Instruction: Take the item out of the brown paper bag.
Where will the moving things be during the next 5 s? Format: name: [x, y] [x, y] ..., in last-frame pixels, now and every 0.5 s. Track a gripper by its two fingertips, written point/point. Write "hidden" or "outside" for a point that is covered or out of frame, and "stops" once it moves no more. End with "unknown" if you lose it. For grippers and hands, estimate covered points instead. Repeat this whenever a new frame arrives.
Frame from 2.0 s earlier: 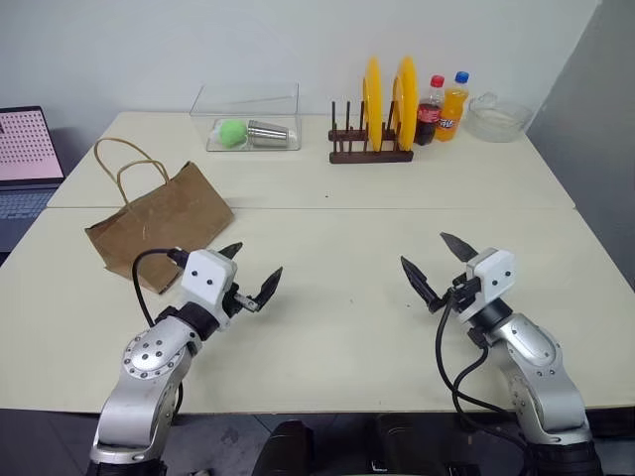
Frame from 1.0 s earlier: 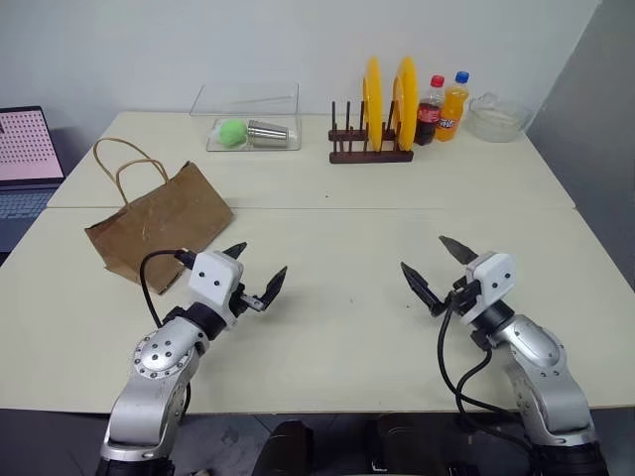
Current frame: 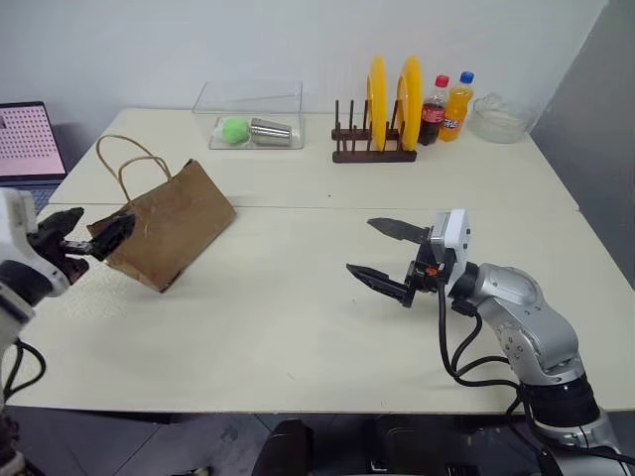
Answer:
brown paper bag: [162, 224] [162, 224] [159, 224] [167, 217] [206, 188] [294, 184] [342, 197] [332, 207] [332, 205] [332, 188] [333, 185]
left gripper: [83, 208]/[135, 214] [119, 201]/[159, 206] [112, 169]/[153, 176] [128, 147]/[132, 149] [185, 108]/[189, 111] [263, 104]/[267, 107] [326, 110]/[330, 114] [336, 116]/[340, 120] [334, 112]/[338, 116] [331, 96]/[335, 100] [330, 104]/[334, 108]
right gripper: [346, 265]/[367, 220] [345, 263]/[367, 217] [345, 263]/[368, 217] [347, 264]/[368, 217] [358, 286]/[377, 239] [375, 293]/[402, 252] [397, 283]/[432, 247] [402, 270]/[442, 234] [401, 267]/[440, 231] [400, 266]/[440, 231] [397, 268]/[436, 233]

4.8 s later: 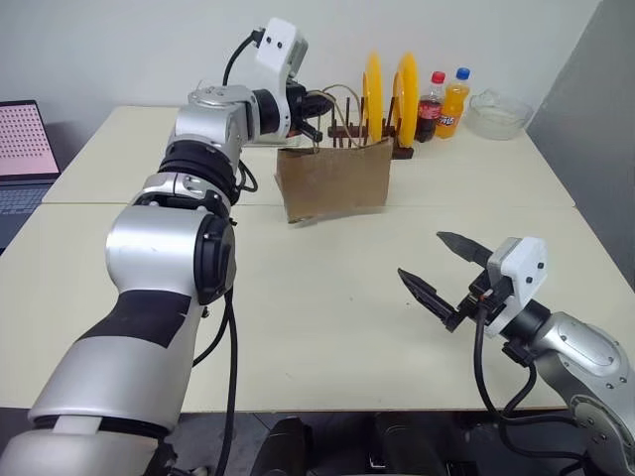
brown paper bag: [333, 179] [332, 192] [332, 192] [332, 191] [332, 191] [332, 191] [330, 192] [325, 192] [323, 205] [329, 242] [334, 247]
left gripper: [331, 97]/[335, 101] [328, 114]/[332, 118] [322, 115]/[335, 132] [313, 112]/[332, 146] [293, 150]/[306, 183] [261, 173]/[286, 205] [260, 201]/[290, 232] [260, 226]/[294, 255] [272, 268]/[298, 303] [272, 285]/[287, 332] [300, 280]/[297, 336]
right gripper: [398, 268]/[437, 233] [397, 269]/[435, 233] [395, 269]/[432, 233] [391, 270]/[429, 233] [384, 257]/[419, 222] [393, 208]/[429, 174] [375, 189]/[396, 167] [357, 176]/[366, 165] [356, 198]/[358, 193] [351, 209]/[352, 205] [369, 278]/[373, 258]

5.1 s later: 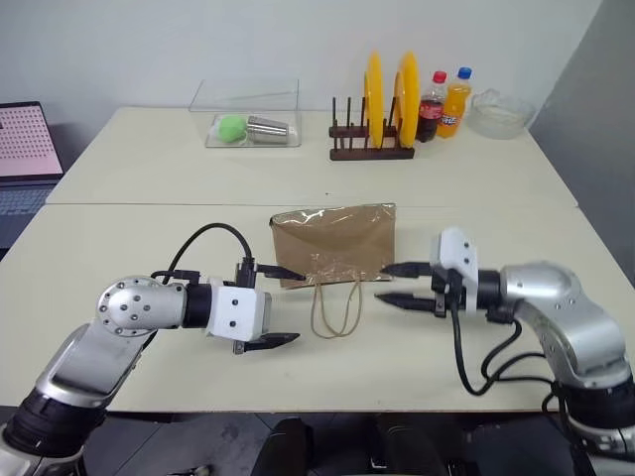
brown paper bag: [334, 246] [334, 246] [334, 239] [333, 233] [336, 228] [342, 225] [340, 216] [339, 211] [335, 217] [330, 227] [328, 230]
white labeled bottle: hidden hidden hidden hidden hidden hidden [338, 227] [338, 226] [334, 226] [329, 232] [327, 233]
left gripper: [307, 278]/[301, 335] [345, 287]/[328, 332] [352, 272]/[343, 297] [358, 258]/[358, 262] [356, 233]/[356, 237] [358, 194]/[358, 198] [355, 129]/[356, 133] [340, 99]/[342, 103] [354, 118]/[354, 122] [351, 145]/[351, 149] [343, 148]/[343, 151]
right gripper: [374, 295]/[379, 271] [366, 354]/[383, 312] [350, 350]/[361, 304] [334, 346]/[338, 296] [320, 336]/[321, 308] [323, 324]/[323, 317] [324, 323]/[324, 320] [325, 324]/[325, 321] [324, 327]/[324, 316] [338, 328]/[341, 300] [313, 282]/[319, 248]

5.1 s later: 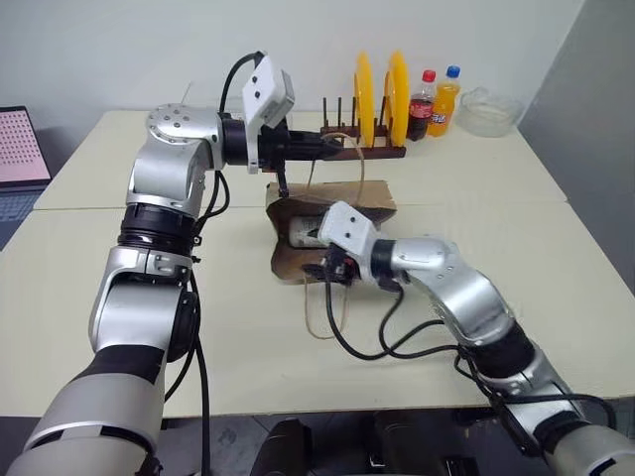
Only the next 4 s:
brown paper bag: [327, 230] [329, 229] [330, 223] [327, 215] [327, 211] [324, 212] [326, 212] [328, 207] [328, 200]
white labeled bottle: [326, 232] [324, 233] [327, 231] [337, 208] [377, 159] [470, 218] [460, 238] stops
left gripper: [342, 145]/[342, 149] [339, 141]/[339, 145] [337, 141]/[337, 145] [324, 136]/[324, 140] [319, 133]/[319, 137] [324, 135]/[324, 139] [324, 133]/[324, 137] [323, 124]/[323, 130] [321, 115]/[326, 130]
right gripper: [301, 267]/[308, 233] [306, 259]/[310, 224] [311, 246]/[313, 217] [319, 224]/[327, 191] [359, 179]/[380, 134] [451, 227]/[469, 202] [444, 252]/[464, 220] [418, 243]/[445, 203] [387, 236]/[421, 193]

